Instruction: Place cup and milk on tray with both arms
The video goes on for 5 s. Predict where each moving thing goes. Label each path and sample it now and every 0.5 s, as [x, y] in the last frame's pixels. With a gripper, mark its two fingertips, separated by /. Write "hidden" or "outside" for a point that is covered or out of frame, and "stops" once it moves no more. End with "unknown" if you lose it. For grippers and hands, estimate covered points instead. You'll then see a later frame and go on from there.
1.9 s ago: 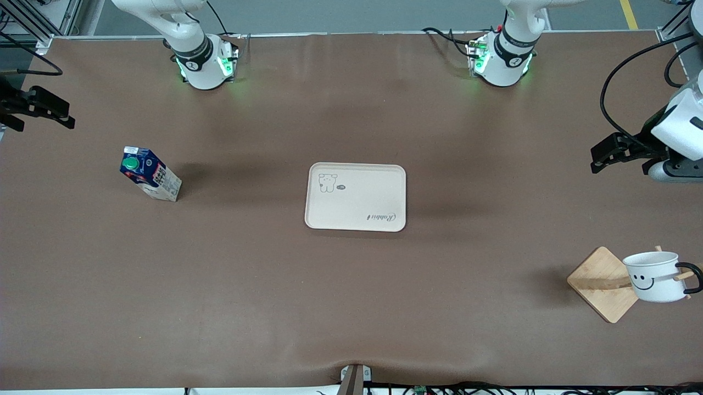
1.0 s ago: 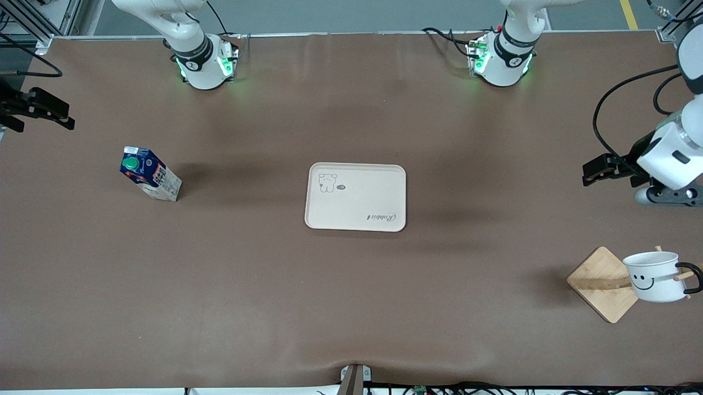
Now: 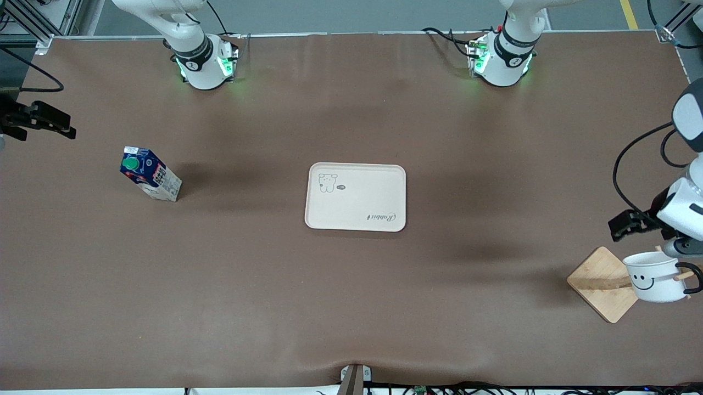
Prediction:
white smiley mug: [657, 276] [657, 276] [657, 276] [657, 276] [657, 276] [657, 276] [660, 279] [660, 281] [650, 276] [617, 262] [531, 233]
robot's left gripper: [615, 237]/[662, 235] [602, 262]/[641, 254] [601, 267]/[640, 258] [608, 267]/[645, 257] [611, 275]/[647, 263] [610, 279]/[645, 266] [631, 276]/[641, 273] [630, 276]/[635, 274] [629, 277]/[633, 276] [596, 256]/[600, 255] [505, 222]/[508, 222]
robot's right gripper: [27, 136]/[73, 135] [35, 143]/[79, 141] [73, 169]/[111, 167] [96, 170]/[130, 169] [109, 163]/[141, 165] [115, 160]/[145, 163] [116, 160]/[146, 164] [118, 159]/[148, 163] [120, 158]/[149, 163] [122, 158]/[150, 162] [128, 158]/[147, 161]

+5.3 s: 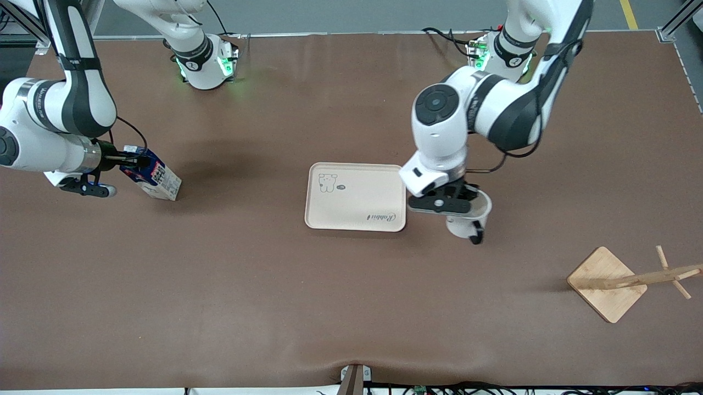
blue and white milk carton: [152, 173] [142, 172] [133, 170] [141, 167] [169, 163] [206, 163] [267, 168] [315, 171] [325, 180] stops
white smiley mug: [468, 214] [438, 204] [409, 194] [392, 189] stops
robot's left gripper: [448, 206]/[451, 206] [391, 188]/[394, 188] [378, 180]/[381, 180] [377, 180]/[379, 180] [374, 178]/[377, 179] [360, 180]/[382, 184] [406, 204]/[443, 204] [482, 218]/[523, 210] [537, 207]/[581, 203] [590, 164]/[638, 165] [599, 138]/[646, 138]
robot's right gripper: [127, 157]/[147, 161] [115, 151]/[135, 155] [103, 152]/[124, 156] [96, 156]/[119, 158] [117, 146]/[142, 149] [176, 145]/[199, 145] [252, 155]/[273, 155] [301, 154]/[323, 156] [309, 168]/[330, 170] [312, 166]/[333, 168] [314, 173]/[345, 174]

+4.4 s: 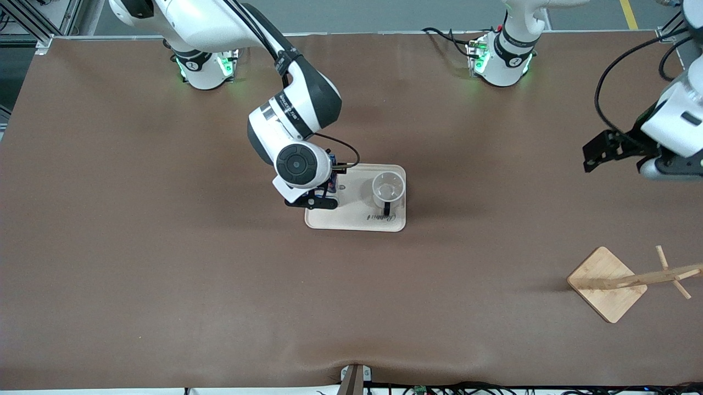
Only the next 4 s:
robot's left gripper: [586, 170]/[635, 171] [599, 138]/[647, 138] [597, 137]/[644, 137] [596, 136]/[643, 136] [594, 135]/[642, 135] stops
robot's right gripper: [312, 167]/[333, 168] [314, 173]/[345, 174] [307, 172]/[339, 174] [296, 173]/[329, 176] [279, 181]/[315, 186] [172, 184]/[210, 196] [82, 161]/[125, 168] [48, 141]/[90, 143] [35, 140]/[78, 143]

